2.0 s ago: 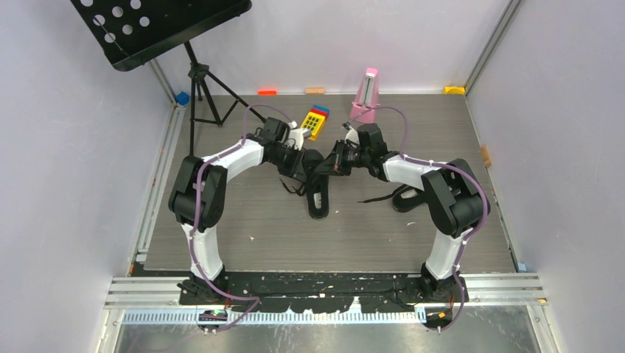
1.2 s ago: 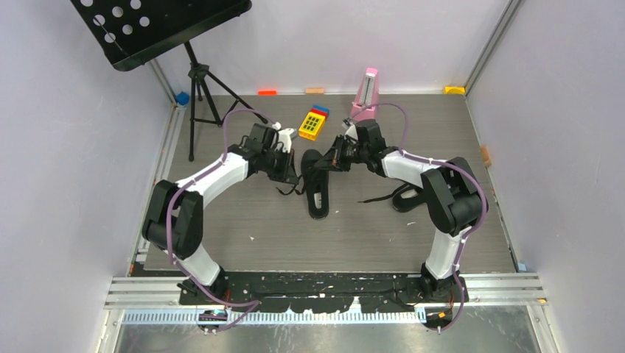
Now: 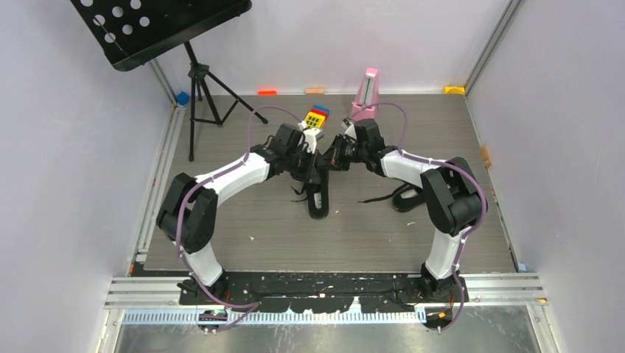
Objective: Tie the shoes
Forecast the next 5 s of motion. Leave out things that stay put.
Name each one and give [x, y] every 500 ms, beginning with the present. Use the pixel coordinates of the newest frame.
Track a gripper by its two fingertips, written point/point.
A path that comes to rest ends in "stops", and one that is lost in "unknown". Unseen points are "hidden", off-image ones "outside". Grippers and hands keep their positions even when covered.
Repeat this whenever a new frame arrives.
robot's right gripper: [315, 166]/[315, 166] [315, 165]/[315, 165] [319, 163]/[319, 163] [322, 161]/[322, 161] [317, 164]/[317, 164] [320, 165]/[320, 165] [325, 166]/[326, 166] [327, 170]/[329, 172] [327, 171]/[332, 175] [328, 171]/[335, 177] [328, 168]/[337, 173]

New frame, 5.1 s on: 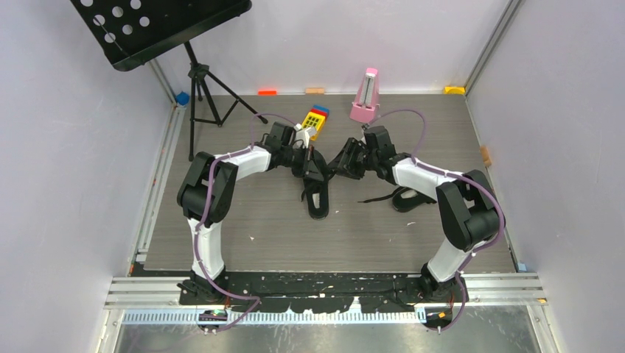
robot's right gripper: [328, 167]/[337, 172] [336, 171]/[341, 174] [336, 167]/[339, 168] [334, 168]/[336, 169] [332, 169]/[335, 170] [330, 171]/[334, 172] [327, 171]/[332, 172] [326, 170]/[330, 170] [328, 168]/[328, 168] [318, 160]/[318, 160] [316, 160]/[316, 160]

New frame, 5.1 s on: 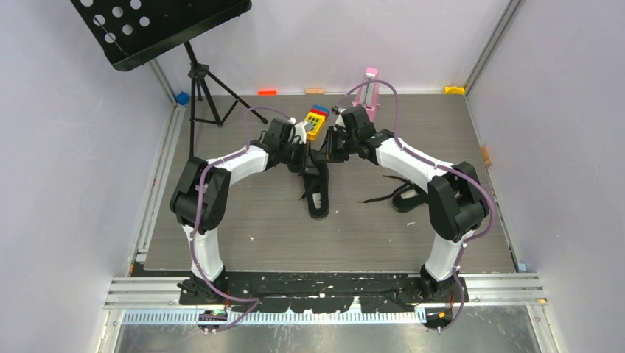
robot's right gripper: [316, 160]/[316, 160] [316, 159]/[316, 159] [312, 157]/[312, 157] [306, 165]/[306, 165] [304, 166]/[305, 166] [302, 165]/[307, 166] [301, 161]/[312, 162] [324, 157]/[334, 158] [329, 169]/[340, 174] [329, 165]/[340, 173] [334, 171]/[347, 184]

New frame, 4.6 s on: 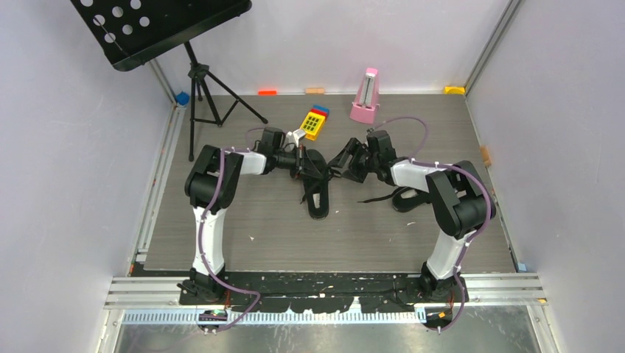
robot's left gripper: [322, 177]/[323, 177] [323, 178]/[323, 178] [322, 178]/[322, 178] [322, 178]/[323, 178] [317, 173]/[318, 173] [311, 180]/[311, 180] [303, 176]/[309, 175] [308, 156]/[315, 156] [314, 154]/[318, 154] [316, 158]/[320, 158] [312, 163]/[316, 162]
robot's right gripper: [329, 165]/[341, 174] [333, 169]/[346, 183] [327, 169]/[335, 179] [331, 168]/[331, 168] [330, 160]/[330, 160] [328, 161]/[328, 161] [323, 161]/[323, 161] stops

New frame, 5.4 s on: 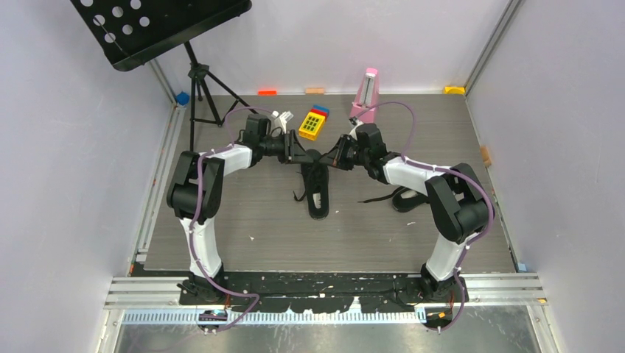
robot's left gripper: [311, 161]/[314, 160] [313, 162]/[315, 161] [314, 164]/[314, 164] [312, 162]/[314, 162] [312, 166]/[316, 164] [315, 159]/[315, 159] [314, 164]/[314, 164] [321, 171]/[321, 171] [319, 173]/[320, 173] stops

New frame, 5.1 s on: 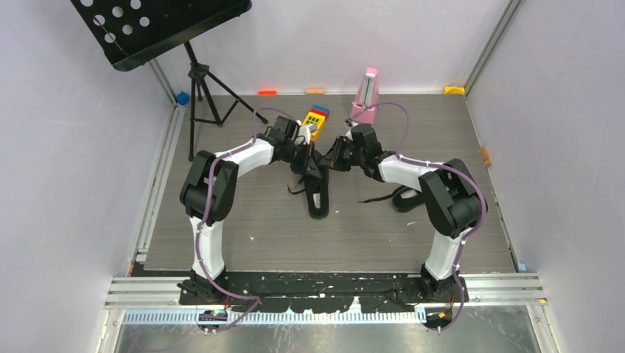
robot's right gripper: [318, 164]/[319, 164] [319, 165]/[319, 166] [314, 165]/[316, 165] [311, 164]/[323, 166] [313, 157]/[329, 159] [336, 160]/[345, 163] [333, 172]/[340, 174] [328, 171]/[332, 173] stops

